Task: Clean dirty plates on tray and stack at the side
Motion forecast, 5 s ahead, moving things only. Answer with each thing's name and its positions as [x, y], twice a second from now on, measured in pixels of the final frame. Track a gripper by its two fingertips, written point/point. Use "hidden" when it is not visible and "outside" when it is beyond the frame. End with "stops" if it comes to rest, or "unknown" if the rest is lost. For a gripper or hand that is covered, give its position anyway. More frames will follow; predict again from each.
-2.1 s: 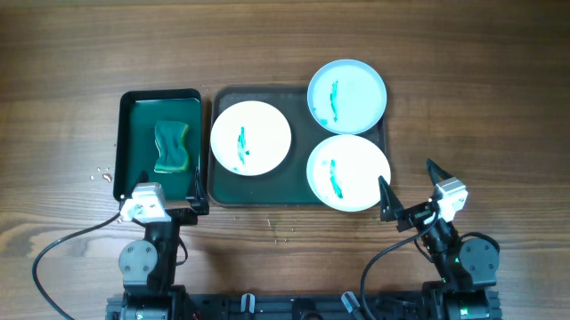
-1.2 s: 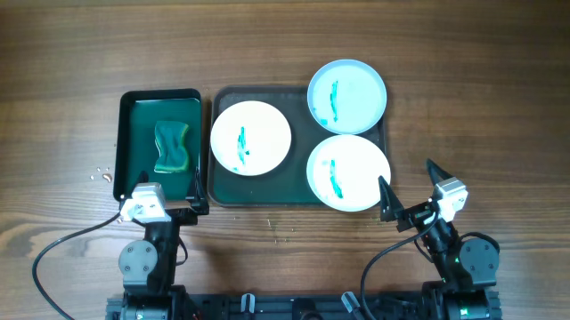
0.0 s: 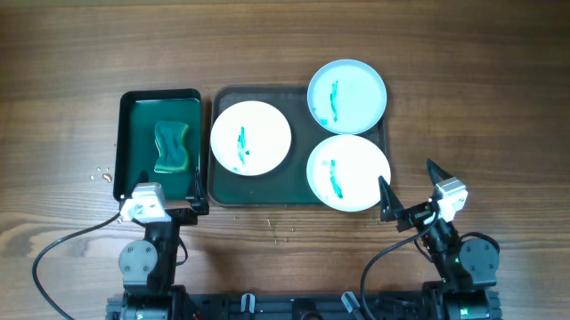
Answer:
robot's left gripper: [147, 172]/[194, 169] [147, 172]/[194, 169] [147, 172]/[194, 169] [148, 172]/[194, 169] [148, 172]/[194, 169] [147, 172]/[194, 169] [145, 174]/[192, 170] [129, 150]/[180, 138] [145, 136]/[192, 122] [134, 140]/[182, 124] [128, 141]/[173, 124]
robot's right gripper: [381, 178]/[425, 161] [381, 178]/[425, 161] [381, 178]/[425, 161] [381, 178]/[425, 161] [382, 178]/[426, 161] [382, 178]/[426, 161] [388, 167]/[435, 150] [387, 127]/[433, 119] [351, 109]/[381, 107] [292, 118]/[306, 119] [287, 134]/[296, 134]

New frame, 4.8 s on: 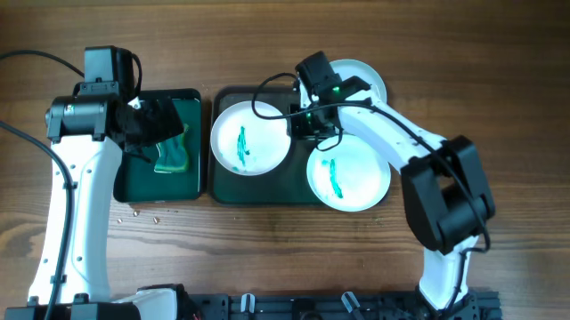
green sponge: [172, 147] [172, 147] [172, 147] [172, 148] [177, 137] [191, 125] [225, 135] [250, 146] [253, 149] [255, 148] [262, 140]
robot's left gripper: [127, 141]/[174, 124] [132, 145]/[176, 128] [142, 146]/[176, 134] [164, 154]/[181, 149] [174, 149]/[174, 149] [187, 124]/[187, 124] [239, 132]/[239, 132] [244, 146]/[244, 145] [265, 150]/[265, 150] [251, 152]/[251, 152] [273, 136]/[273, 136]
robot's right gripper: [288, 133]/[299, 133] [285, 141]/[292, 141] [289, 140]/[290, 140] [290, 139]/[290, 139] [290, 139]/[290, 139] [286, 141]/[287, 141] [288, 144]/[288, 144] [292, 144]/[292, 144] [294, 143]/[295, 143] stops

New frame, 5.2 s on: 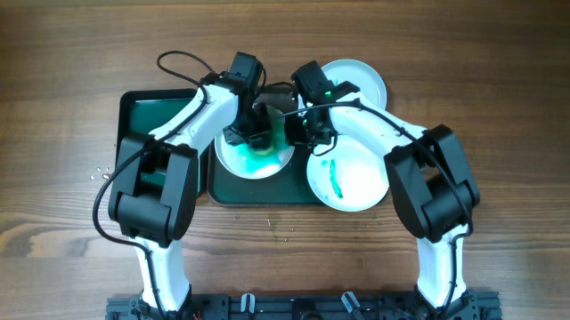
green sponge: [261, 137] [262, 151] [252, 150] [241, 134] [242, 111] [212, 101] [212, 101] [212, 101] [212, 102] [215, 104] [228, 108]
white plate: [255, 142] [253, 149] [255, 143] [255, 142] [255, 147] [269, 138] [287, 118] [304, 95] [305, 95] [316, 110] [394, 107]
robot's left gripper: [258, 139]/[258, 139] [261, 157]/[261, 157] [264, 146]/[264, 146] [233, 155]/[233, 155] [256, 125]/[256, 125] [212, 101]/[212, 101] [212, 101]/[212, 101] [212, 101]/[212, 101] [212, 101]/[212, 101] [213, 104]/[213, 104] [235, 109]/[235, 109]
robot's right gripper: [293, 143]/[293, 143] [289, 147]/[290, 147] [294, 143]/[294, 143] [292, 146]/[293, 146] [292, 146]/[292, 146] [308, 133]/[308, 133] [323, 111]/[324, 111] [327, 93]/[327, 93] [326, 89]/[326, 89] [319, 112]/[319, 112] [411, 106]/[412, 106]

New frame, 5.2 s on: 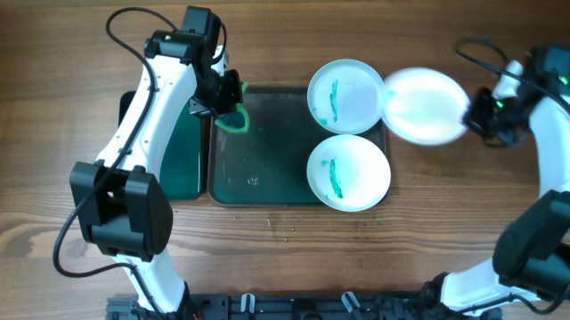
green sponge: [232, 110] [232, 110] [232, 110] [232, 110] [232, 110] [232, 110] [232, 110] [234, 112] [240, 120] [247, 139] [266, 160]
white plate: [425, 106] [430, 126] [434, 142] stops
white plate: [348, 172] [348, 172] [348, 172] [348, 172] [348, 173] [328, 167] [296, 158] [272, 152] stops
robot's left gripper: [234, 109]/[234, 109] [233, 109]/[233, 109] [233, 109]/[233, 109] [233, 109]/[233, 109] [233, 109]/[233, 109] [233, 109]/[233, 109] [233, 109]/[233, 109] [233, 109]/[233, 109] [238, 112]/[238, 112] [249, 139]/[249, 139] [266, 162]/[266, 162]
robot's right gripper: [464, 124]/[465, 124] [465, 165]/[469, 168] [432, 156]/[441, 164] [387, 168]/[400, 172] [385, 177]/[390, 178] [383, 174]/[383, 174] [317, 156]/[318, 156] [305, 159]/[319, 162] [308, 155]/[314, 156] stops

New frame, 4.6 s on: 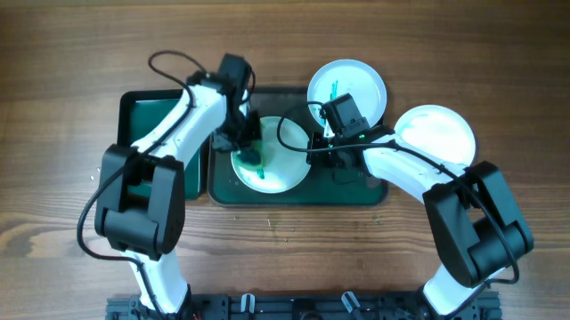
green sponge: [248, 151] [270, 162] [270, 159] [254, 156] [275, 138] [259, 148] [269, 159] [269, 152] [245, 136] [226, 124] [227, 124]
robot's left gripper: [251, 148]/[251, 148] [280, 168]/[280, 168] [277, 162]/[277, 162] [245, 153]/[246, 153] [286, 143]/[286, 143] [242, 150]/[242, 150] [274, 168]/[274, 168] [277, 160]/[277, 160] [243, 123]/[243, 123] [225, 117]/[225, 117] [225, 117]/[226, 117]

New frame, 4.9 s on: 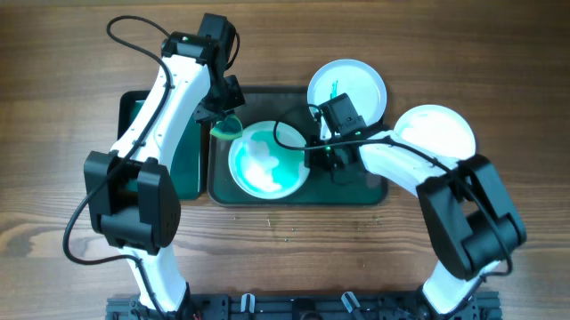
white plate: [434, 142] [434, 142] [434, 142] [434, 142] [434, 142] [434, 142] [434, 142] [434, 142] [431, 134] [427, 116] [427, 112]
white plate: [270, 160] [303, 154] [319, 135] [325, 117] [323, 127] [331, 130] [400, 130] [443, 134] [430, 127] [425, 98] [423, 95]
robot's right gripper: [307, 161]/[307, 161] [341, 149]/[342, 149] [355, 129]/[355, 129] [351, 115]/[351, 115] [347, 116]/[347, 116] [365, 139]/[365, 139] [457, 132]/[457, 132] [474, 162]/[475, 162] [451, 132]/[468, 145] [395, 100]/[413, 106] [408, 112]/[424, 119]

